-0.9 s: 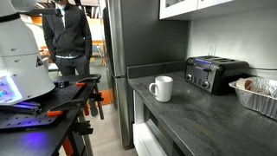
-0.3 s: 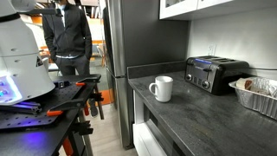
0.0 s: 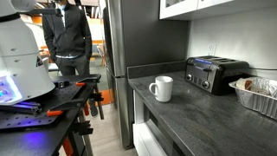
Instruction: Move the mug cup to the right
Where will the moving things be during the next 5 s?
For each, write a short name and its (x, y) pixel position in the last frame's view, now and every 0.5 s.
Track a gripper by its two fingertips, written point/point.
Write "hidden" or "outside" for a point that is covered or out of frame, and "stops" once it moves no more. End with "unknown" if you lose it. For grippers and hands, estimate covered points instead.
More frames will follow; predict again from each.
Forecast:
white mug: (163, 89) (163, 89) (163, 89) (163, 89) (163, 89) (163, 89) (162, 88) (163, 88) (169, 91) (177, 100) (177, 101)
gripper: outside (148, 21)/(149, 21) (154, 50)/(154, 46) (154, 72)/(156, 66) (161, 84)/(162, 75) (162, 89)/(163, 81) (160, 88)/(161, 84) (163, 86)/(163, 85) (169, 89)/(169, 88) (176, 97)/(176, 96) (175, 98)/(176, 97)

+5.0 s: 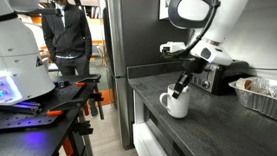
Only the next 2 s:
gripper: (175, 98)/(176, 97) (174, 99)/(175, 98) (173, 100)/(174, 99) (176, 96)/(181, 89) (184, 73)/(186, 64)

